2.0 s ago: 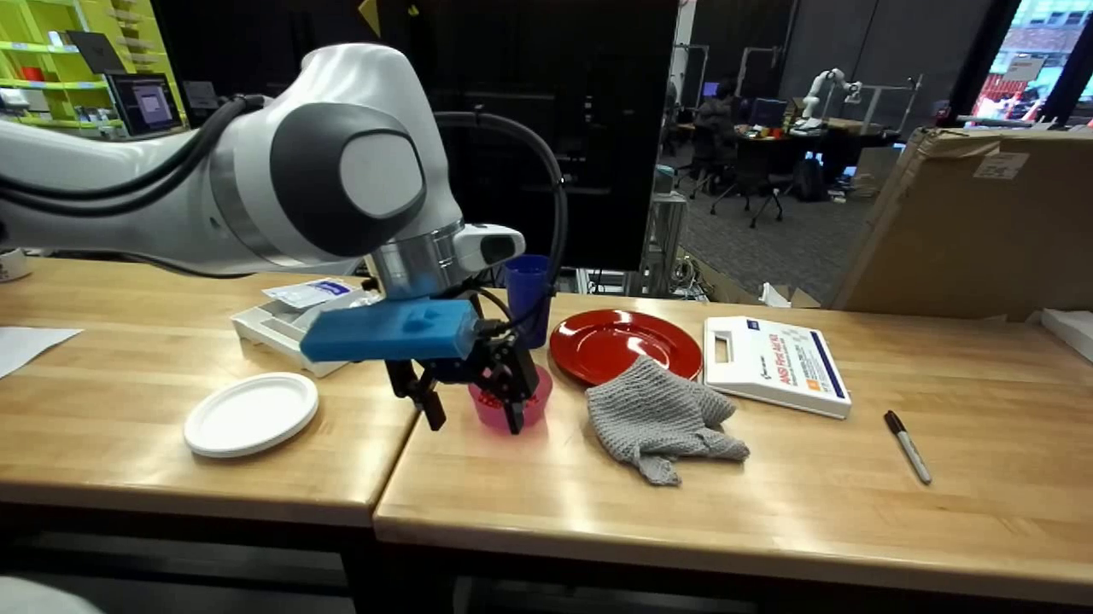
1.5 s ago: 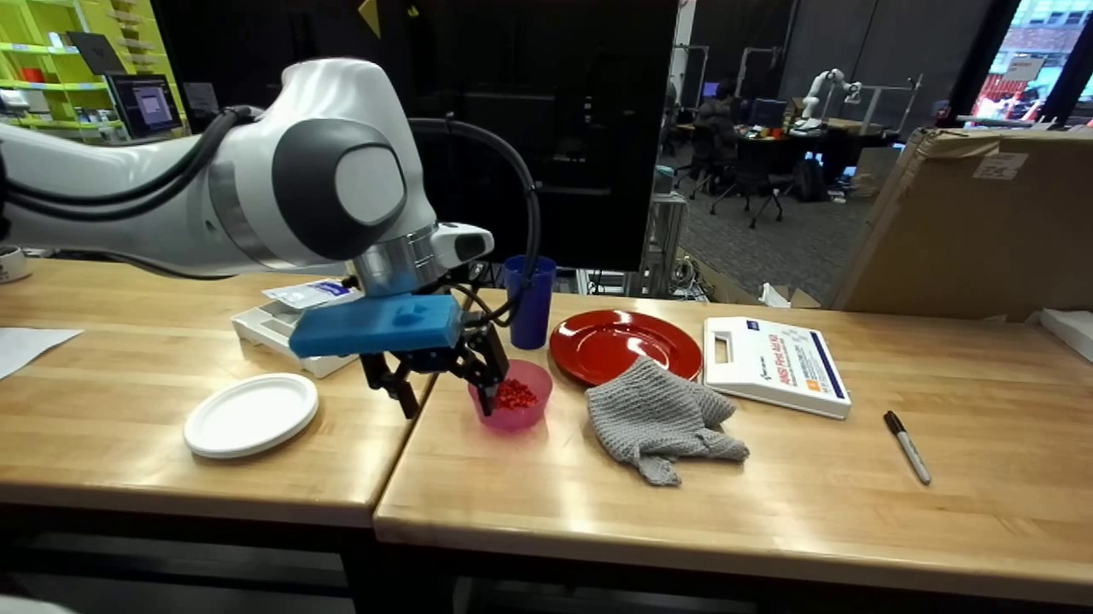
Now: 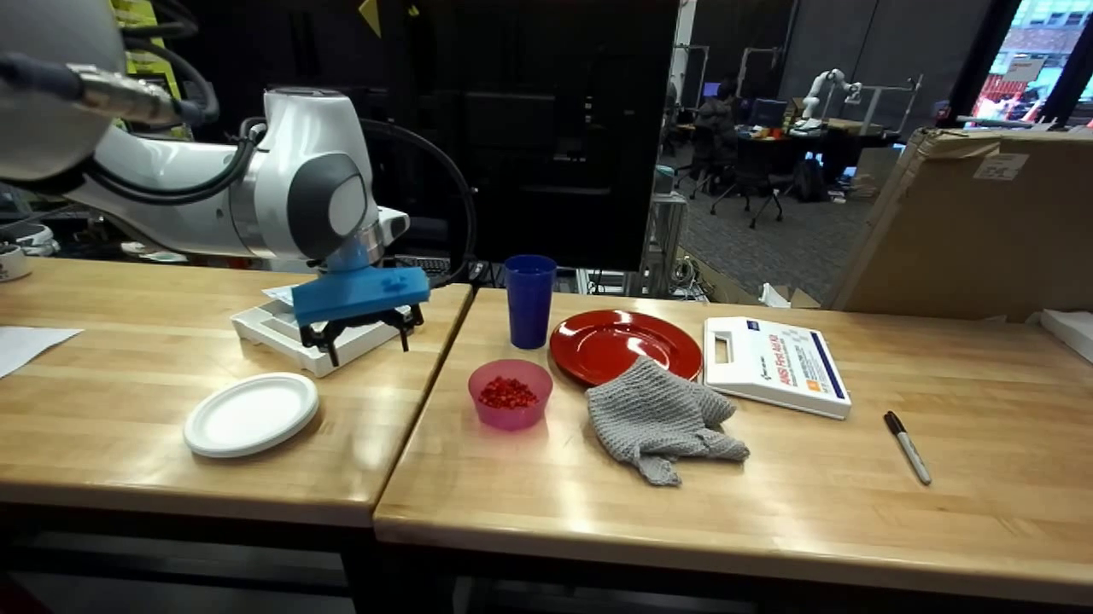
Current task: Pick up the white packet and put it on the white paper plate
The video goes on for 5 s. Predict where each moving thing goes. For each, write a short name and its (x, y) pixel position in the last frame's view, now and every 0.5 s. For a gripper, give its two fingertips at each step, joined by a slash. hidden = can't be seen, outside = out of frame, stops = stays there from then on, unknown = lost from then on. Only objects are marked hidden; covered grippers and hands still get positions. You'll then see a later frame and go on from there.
gripper: (398, 343)/(338, 356) (397, 344)/(338, 358) (376, 333)/(321, 354) (354, 315)/(305, 339) (336, 304)/(291, 329) (320, 299)/(277, 324) (309, 288)/(268, 314) (310, 287)/(272, 313) (314, 285)/(279, 313) (314, 293)/(290, 313) (311, 297)/(305, 302)

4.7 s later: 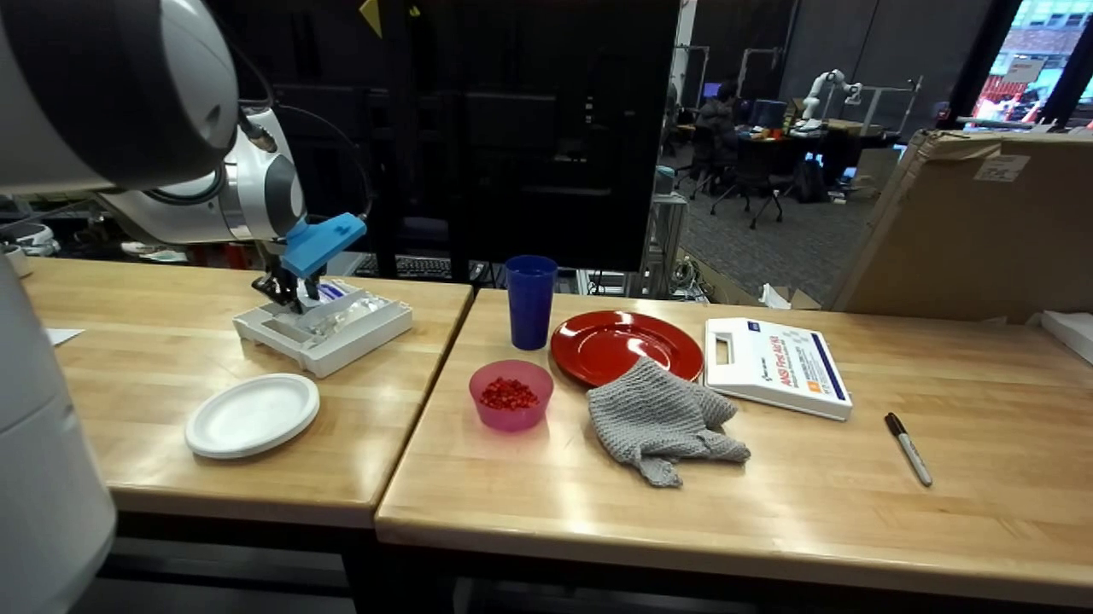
white packet with blue label: (316, 297) (315, 295) (311, 293) (307, 289) (308, 280) (314, 256) (311, 256) (307, 258) (276, 287) (245, 317) (219, 339)
gripper: (312, 296)/(297, 308) (308, 298)/(306, 300) (301, 298)/(297, 300) (297, 289)/(296, 290) (305, 277)/(304, 277) (311, 249)/(311, 249) (311, 239)/(310, 240) (303, 250)/(302, 251) (271, 280)/(270, 280) (238, 296)/(236, 296) (216, 311)/(214, 311)

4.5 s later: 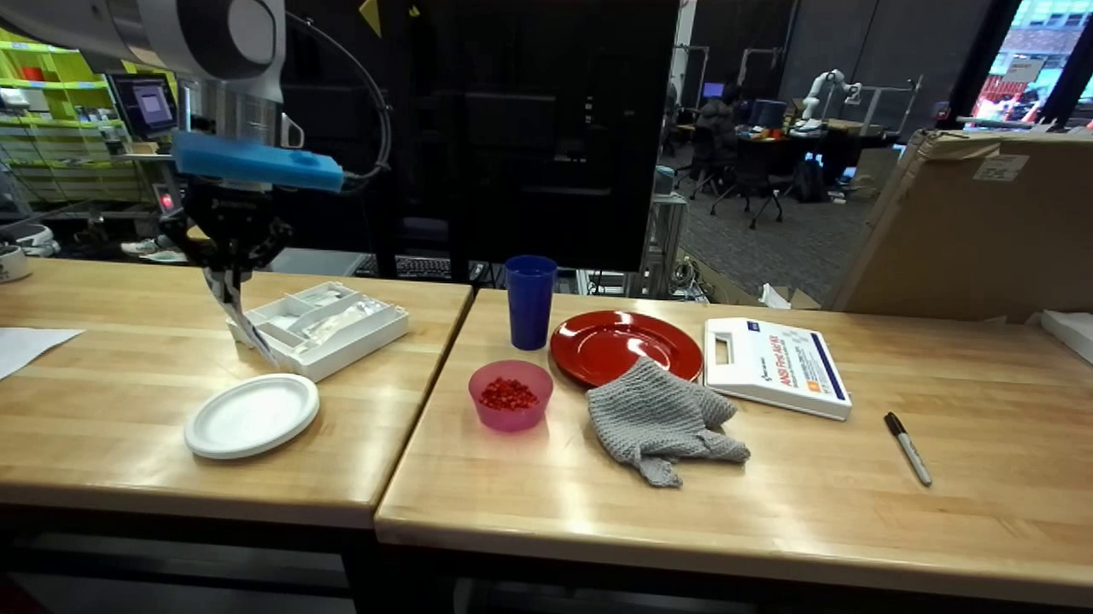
white packet with blue label: (243, 319) (217, 340) (191, 361) (173, 379) (175, 387) (183, 391) (193, 391) (203, 384) (213, 385) stops
gripper: (236, 297)/(234, 297) (214, 312)/(213, 312) (187, 332)/(185, 332) (179, 348)/(178, 347) (181, 353)/(179, 352) (187, 357)/(186, 357) (198, 361)/(197, 360) (206, 348)/(204, 348) (213, 350)/(211, 349) (225, 357)/(218, 356) (249, 358)/(199, 353)

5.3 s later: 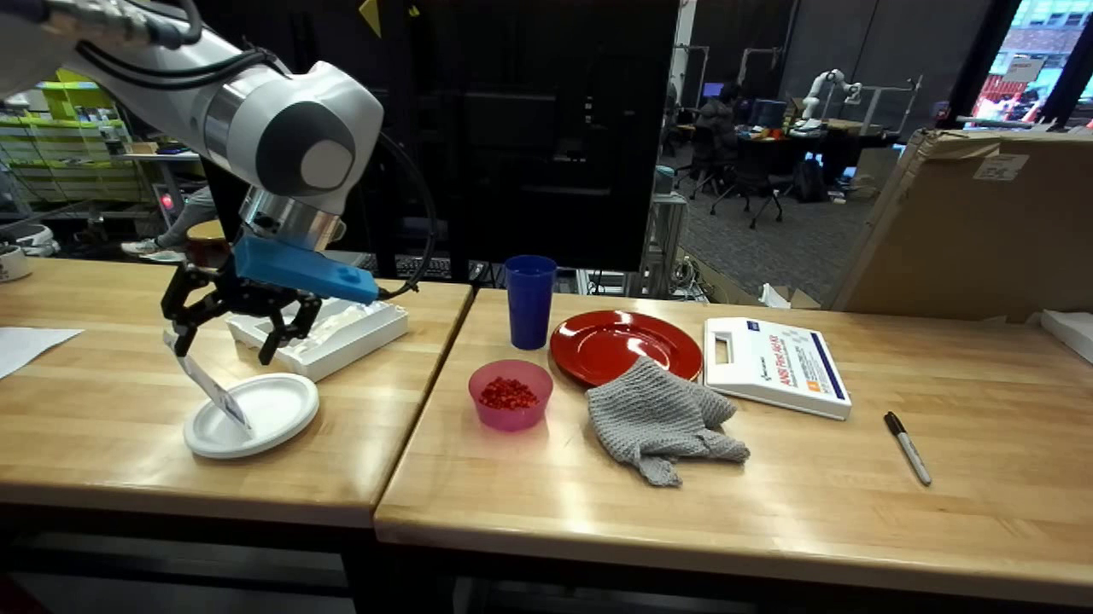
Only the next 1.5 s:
white packet with blue label: (208, 384) (196, 402) (184, 421) (176, 433)
gripper: (261, 355)/(191, 347) (275, 345)/(199, 338) (288, 343)/(213, 339) (341, 331)/(268, 340)

